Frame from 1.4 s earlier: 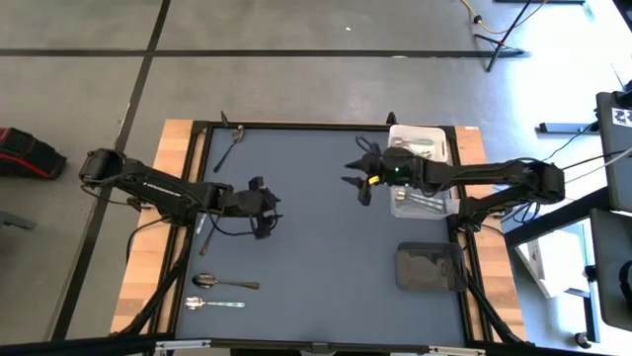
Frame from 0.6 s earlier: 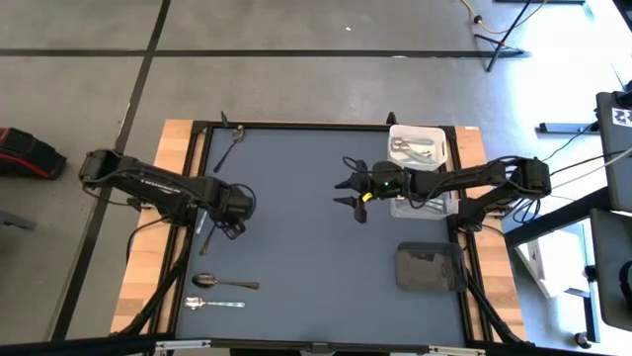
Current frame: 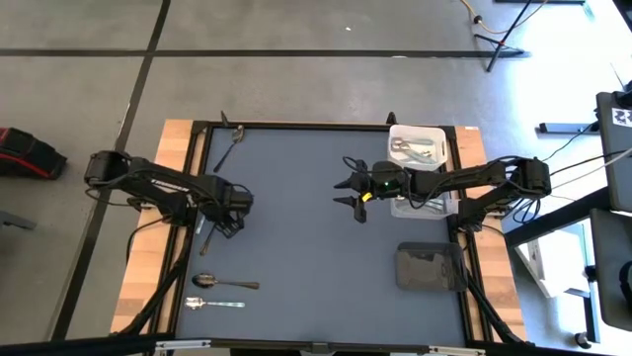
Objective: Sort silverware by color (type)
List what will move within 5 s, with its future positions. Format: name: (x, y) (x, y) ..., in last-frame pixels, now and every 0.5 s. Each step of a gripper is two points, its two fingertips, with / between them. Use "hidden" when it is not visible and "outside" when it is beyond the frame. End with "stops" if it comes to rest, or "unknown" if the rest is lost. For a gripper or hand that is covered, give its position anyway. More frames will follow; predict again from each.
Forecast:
dark metal spoon: (213, 232) (216, 230) (219, 227) (230, 224) (275, 217) (296, 205) (297, 200) (296, 201) (296, 203) hidden hidden
robot's left gripper: (213, 220)/(220, 227) (218, 224)/(220, 228) (222, 224)/(222, 225) (243, 217)/(243, 217) (278, 216)/(278, 216) (296, 205)/(296, 206) (299, 200)/(299, 201) (299, 201)/(299, 202) (299, 204)/(299, 205) (290, 205)/(290, 214) (287, 206)/(287, 215)
robot's right gripper: (333, 199)/(334, 189) (333, 199)/(334, 189) (334, 199)/(334, 189) (333, 200)/(334, 190) (326, 202)/(327, 192) (319, 209)/(320, 190) (307, 212)/(311, 192) (290, 205)/(295, 188) (293, 195)/(293, 194) (305, 191)/(306, 191) (347, 188)/(347, 188)

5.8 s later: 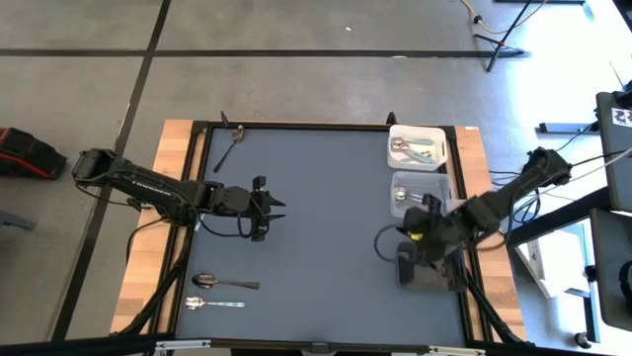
dark metal spoon: (224, 283) (224, 283) (224, 283) (224, 283) (224, 283) (224, 283) (226, 280) (267, 259) (286, 247) (293, 241) (292, 238)
robot's left gripper: (286, 206)/(286, 215) (286, 206)/(286, 215) (285, 206)/(285, 214) (262, 236)/(260, 245) (243, 266)/(240, 275) (227, 279)/(226, 288) (227, 282)/(227, 282) (270, 258)/(270, 259) (298, 239)/(298, 240) (292, 243)/(292, 244) (292, 234)/(293, 236)
robot's right gripper: (402, 229)/(402, 229) (414, 239)/(414, 239) (412, 246)/(416, 239) (365, 234)/(367, 223) (329, 232)/(330, 221) (328, 246)/(328, 235) (327, 253)/(327, 243) (320, 244)/(321, 231) (311, 238)/(312, 214) (314, 231)/(316, 212) (299, 245)/(299, 224)

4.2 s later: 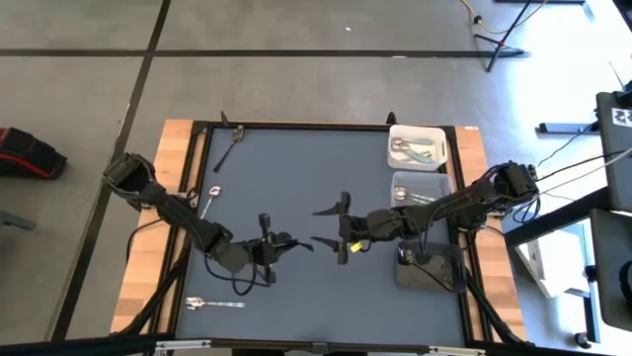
dark metal spoon: (293, 242) (292, 239) (291, 237) (290, 233) (290, 228) hidden hidden hidden hidden hidden hidden
robot's left gripper: (298, 242)/(298, 243) (289, 237)/(290, 238) (292, 234)/(293, 235) (292, 234)/(292, 235) (284, 244)/(286, 254) (278, 248)/(278, 258) (279, 247)/(279, 257) stops
robot's right gripper: (311, 238)/(312, 216) (310, 241)/(310, 221) (291, 242)/(293, 221) (289, 232)/(289, 230) (294, 228)/(294, 228) (321, 217)/(321, 217) (365, 228)/(365, 228) (406, 240)/(406, 240) (424, 247)/(424, 247) (421, 250)/(425, 244) (379, 229)/(388, 217)

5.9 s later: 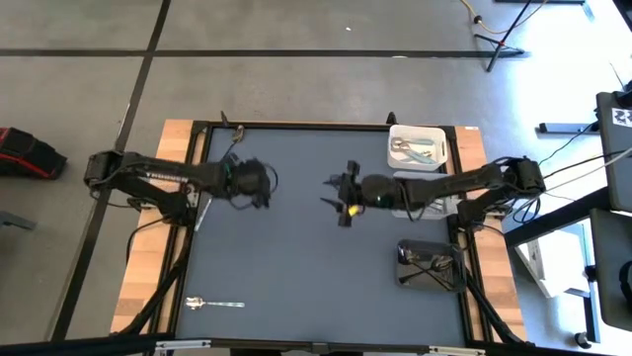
dark metal spoon: (230, 147) (230, 147) (230, 147) (231, 149) (232, 151) (260, 158) (290, 187) (285, 191) (280, 196) stops
robot's left gripper: (253, 173)/(260, 181) (232, 152)/(240, 157) (227, 145)/(235, 150) (229, 147)/(235, 151) (236, 152)/(236, 152) (272, 148)/(273, 149) (289, 188)/(289, 189) (286, 201)/(286, 201) (282, 195)/(282, 196) stops
robot's right gripper: (320, 203)/(322, 189) (320, 195)/(323, 181) (319, 190)/(321, 176) (319, 190)/(321, 176) (318, 190)/(321, 176) (318, 186)/(324, 169) (314, 196)/(317, 175) (309, 203)/(310, 182) (307, 207)/(307, 186) (293, 209)/(293, 188) (276, 204)/(278, 183)

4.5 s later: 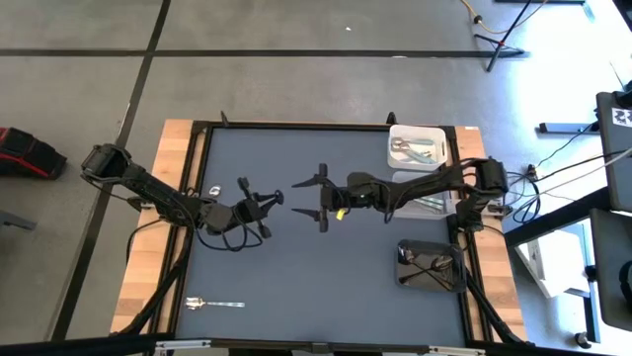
dark metal spoon: (278, 198) (278, 198) (279, 196) (290, 201) (335, 218) hidden hidden hidden hidden hidden hidden
robot's left gripper: (282, 194)/(282, 195) (282, 195)/(282, 196) (282, 194)/(283, 196) (281, 197)/(283, 206) (280, 217)/(280, 231) (280, 221)/(279, 234) (280, 221)/(279, 234) (280, 220)/(279, 233) (279, 220)/(278, 233) (279, 218)/(279, 231) (263, 197)/(267, 209)
robot's right gripper: (293, 209)/(293, 188) (276, 204)/(278, 183) (275, 191)/(276, 190) (281, 195)/(282, 195) (318, 206)/(318, 206) (383, 234)/(383, 233) (408, 240)/(408, 239) (421, 246)/(421, 245) (411, 248)/(412, 246) (408, 253)/(412, 245) (367, 219)/(372, 209)

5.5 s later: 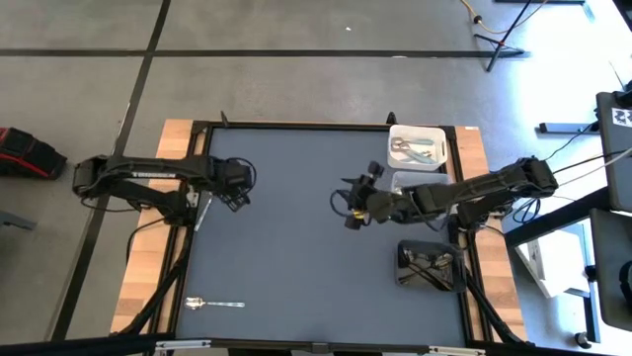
silver spoon: (207, 208) (207, 208) (206, 207) (204, 206) (204, 204) (205, 201) (218, 193) (258, 191) (278, 203) (284, 213) (284, 212)
robot's left gripper: (225, 183)/(232, 192) (214, 186)/(222, 194) (210, 185)/(217, 194) (206, 187)/(210, 193) (205, 189)/(207, 193) (207, 185)/(208, 185) (218, 184)/(218, 184) (264, 185)/(264, 185) (289, 207)/(289, 207) stops
robot's right gripper: (339, 191)/(343, 182) (331, 191)/(335, 182) (331, 192)/(334, 183) (331, 192)/(335, 183) (331, 192)/(335, 183) (331, 192)/(335, 183) (331, 192)/(335, 183) (323, 199)/(326, 189) (299, 214)/(302, 194) (283, 219)/(284, 206) (280, 215)/(281, 214)

